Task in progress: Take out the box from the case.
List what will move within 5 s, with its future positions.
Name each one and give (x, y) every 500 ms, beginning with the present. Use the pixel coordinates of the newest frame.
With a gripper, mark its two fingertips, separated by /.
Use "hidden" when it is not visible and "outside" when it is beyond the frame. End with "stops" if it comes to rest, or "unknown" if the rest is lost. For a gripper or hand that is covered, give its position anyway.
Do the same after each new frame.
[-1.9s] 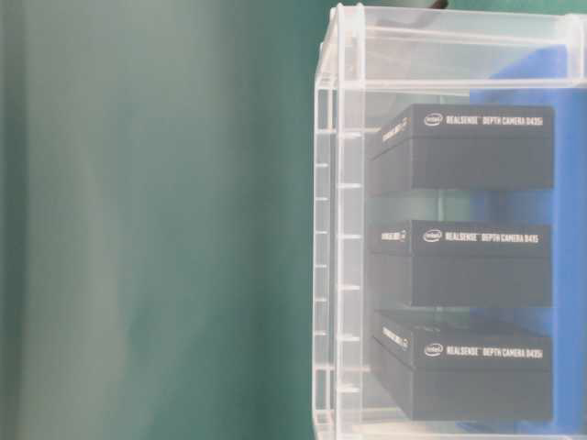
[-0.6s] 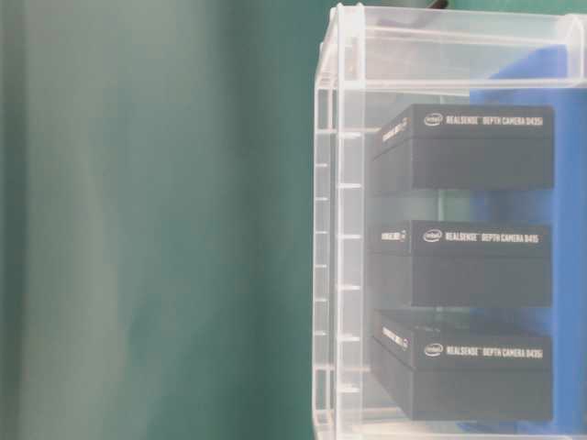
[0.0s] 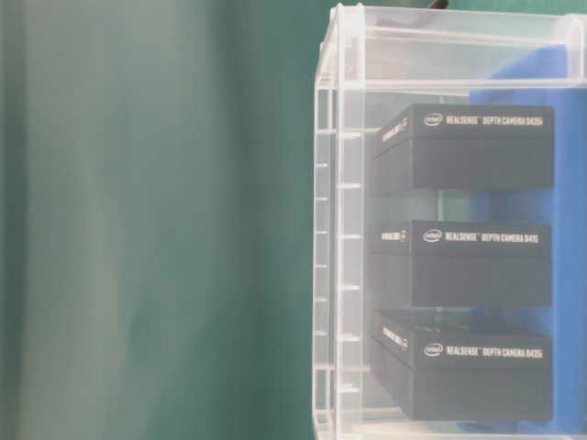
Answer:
robot's right gripper: outside outside outside outside outside outside outside outside outside (260, 111)/(273, 8) (280, 233)/(295, 130)

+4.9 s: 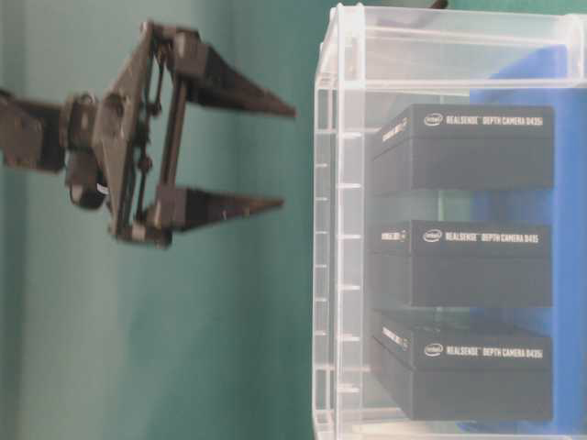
robot's right gripper: (274, 210)/(288, 107) (297, 285)/(315, 182) (307, 335)/(329, 231) (310, 327)/(329, 223) (310, 327)/(329, 222) (317, 327)/(335, 222) (335, 326)/(352, 222) (360, 318)/(376, 215) (374, 309)/(390, 210) (410, 306)/(425, 209) (417, 298)/(429, 224)

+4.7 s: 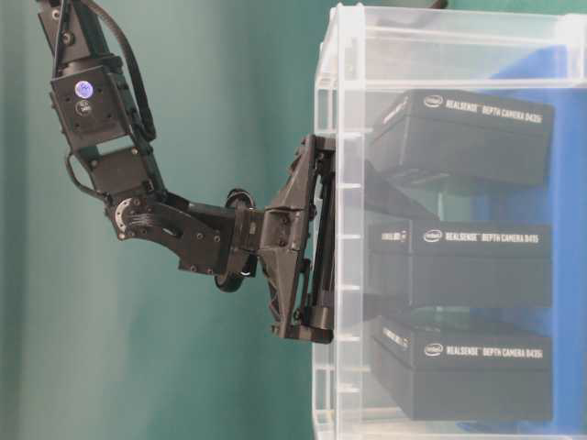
black RealSense D415 box: (461, 263) (454, 261) (447, 258) (398, 259) (310, 248) (248, 246) (205, 239) (196, 235) (196, 234) (196, 234) (191, 234)
robot's right gripper: (416, 309)/(430, 211) (420, 300)/(431, 226) (404, 295)/(414, 222) (357, 297)/(366, 224) (265, 284)/(275, 209) (207, 282)/(219, 208) (156, 270)/(168, 195) (155, 270)/(167, 195) (155, 269)/(166, 194) (154, 269)/(165, 194) (147, 274)/(157, 192)

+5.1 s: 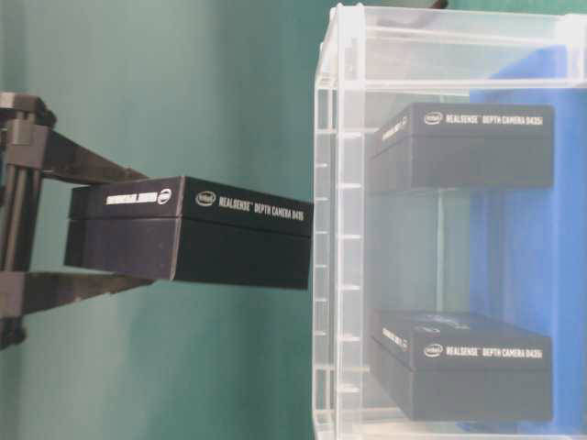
black RealSense D415 box: (189, 234) (178, 252) (167, 271) (218, 287) (447, 302) (570, 284) (585, 268) (585, 267) (585, 260) (585, 267) (585, 268)
robot's right gripper: (141, 279)/(152, 191) (103, 300)/(119, 188) (46, 314)/(74, 166) (106, 341)/(130, 186) (311, 357)/(327, 204) (537, 351)/(555, 189) outside outside outside (581, 353)/outside (552, 352)/(577, 159)

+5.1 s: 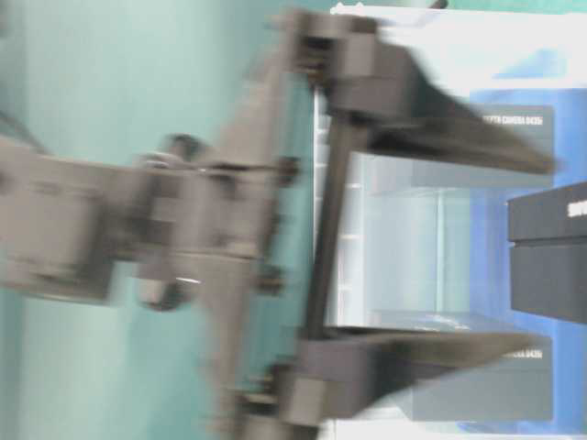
robot's right gripper: (504, 350)/(531, 158) (244, 359)/(281, 182) (237, 312)/(262, 134) (203, 52)/outside outside outside outside outside stops

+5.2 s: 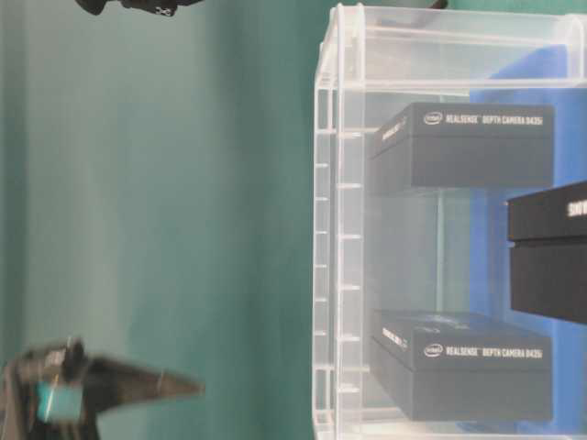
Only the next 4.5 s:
robot's left gripper: outside/(197, 380) (219, 375)/(203, 281) (224, 385)/(210, 290) (224, 386)/(210, 290) (226, 387)/(213, 292) (238, 390)/(226, 294) (284, 399)/(275, 304) (331, 400)/(323, 308) (387, 401)/(381, 309) (407, 401)/(400, 311)

